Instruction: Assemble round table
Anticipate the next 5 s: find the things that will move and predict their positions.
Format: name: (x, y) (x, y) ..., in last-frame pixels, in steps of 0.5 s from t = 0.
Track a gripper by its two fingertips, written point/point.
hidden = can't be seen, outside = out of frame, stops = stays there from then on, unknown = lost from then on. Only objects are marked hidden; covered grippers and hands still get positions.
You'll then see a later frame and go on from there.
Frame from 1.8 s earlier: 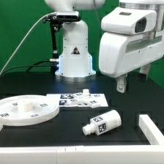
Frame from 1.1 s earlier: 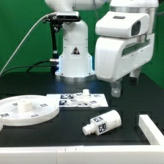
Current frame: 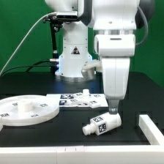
white cylindrical table leg: (103, 122) (103, 122) (104, 123) (104, 123) (106, 115) (117, 105) (120, 103) (120, 103) (120, 102) (125, 100) (127, 100)
gripper: (113, 113)/(112, 103) (106, 116)/(103, 106) (101, 134)/(98, 122) (99, 131)/(98, 125) (98, 118)/(101, 113) (107, 106)/(115, 103) (108, 105)/(118, 102) (108, 105)/(118, 102) (110, 104)/(121, 102) (114, 102)/(126, 101) (120, 100)/(132, 99)

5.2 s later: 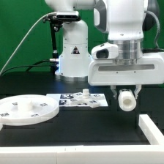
white cylindrical table leg: (127, 100) (131, 105) stops
gripper: (121, 100)/(132, 99) (124, 104)/(135, 104) (124, 105)/(137, 104) (118, 102)/(140, 101) (97, 83)/(120, 81) (95, 84)/(118, 81) (57, 82)/(79, 77) (48, 85)/(69, 80) (28, 95)/(49, 89) (13, 100)/(36, 95) (13, 106)/(35, 101)

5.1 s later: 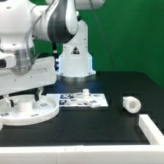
white round tabletop: (25, 110) (24, 110) (24, 110) (45, 113) (62, 117) (76, 122) (88, 126) (99, 130) (103, 132) stops
gripper: (13, 106)/(34, 101) (15, 109)/(30, 105) (16, 108)/(29, 105) (37, 109)/(51, 106) (46, 110)/(61, 108) (66, 118)/(81, 116) (81, 123)/(97, 120) (91, 127)/(107, 125) (94, 129)/(110, 127) (92, 130)/(112, 127) (104, 106)/(130, 104)

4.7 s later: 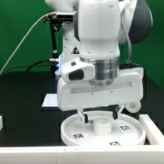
white cylindrical table leg: (132, 104) (132, 104) (132, 104) (132, 104) (132, 104) (132, 104) (132, 104) (132, 105) (129, 93) (129, 86) (130, 84)
gripper: (88, 122)/(113, 119) (115, 101)/(141, 99) (115, 100)/(139, 99) (127, 99)/(150, 98) (126, 98)/(149, 98) (122, 101)/(144, 102) (121, 102)/(143, 104) (123, 104)/(141, 105) (123, 97)/(137, 97) (115, 69)/(131, 69) (116, 76)/(132, 75)

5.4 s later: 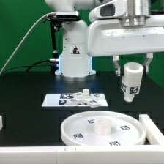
white cylindrical table leg: (132, 81) (115, 87) (107, 90) (103, 96) (103, 101) (103, 106) (103, 108) (103, 109) stops
gripper: (124, 75)/(141, 74) (100, 79)/(118, 78) (92, 83)/(110, 83) (93, 86)/(110, 86) (95, 92)/(112, 92) (97, 98)/(113, 97) (95, 101)/(111, 101) (90, 102)/(116, 101) (98, 102)/(125, 98) (95, 105)/(121, 101) (94, 106)/(115, 102)

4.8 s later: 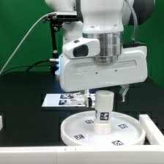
gripper: (92, 106)/(118, 102) (94, 106)/(111, 103) (94, 106)/(112, 105) (98, 105)/(113, 107) (97, 104)/(118, 107) (90, 103)/(118, 102) (90, 104)/(116, 100) (94, 103)/(112, 101) (93, 101)/(109, 103) (100, 100)/(107, 105) (96, 100)/(115, 105)

